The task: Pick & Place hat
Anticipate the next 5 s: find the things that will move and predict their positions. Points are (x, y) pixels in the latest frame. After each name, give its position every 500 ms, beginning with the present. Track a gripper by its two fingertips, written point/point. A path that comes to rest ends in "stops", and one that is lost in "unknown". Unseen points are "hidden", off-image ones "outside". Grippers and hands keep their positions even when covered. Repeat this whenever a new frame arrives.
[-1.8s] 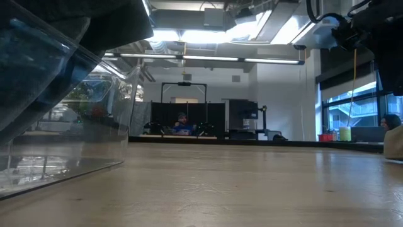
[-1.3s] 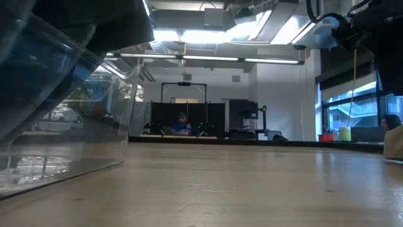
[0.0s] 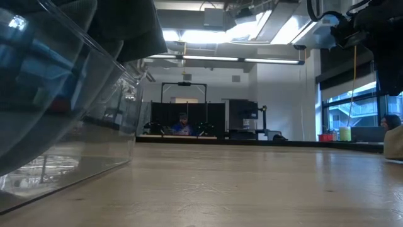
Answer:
tan baseball cap: (398, 143) (398, 143) (398, 143) (397, 149) (389, 147) (371, 141) (364, 139) (364, 139) (365, 138) (357, 129) (327, 93)
black robot gripper: (397, 95)/(387, 91) outside outside outside outside (377, 122)/(366, 121) outside outside outside outside (348, 55)/(341, 52)

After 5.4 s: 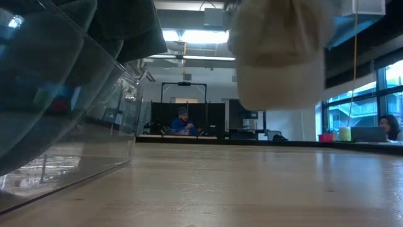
tan baseball cap: (281, 47) (233, 26) (200, 17) (179, 11) (178, 10) (177, 8) hidden hidden hidden hidden hidden

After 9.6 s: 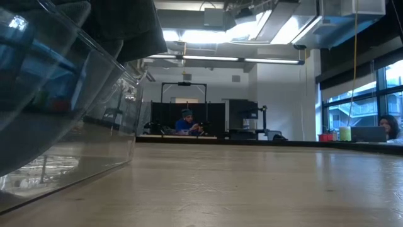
black robot gripper: outside outside outside (286, 2)/(293, 0) (303, 21)/(309, 3) (318, 23)/(327, 5) (319, 34)/(326, 17) (319, 52)/(325, 42) (317, 65)/(317, 62) stops

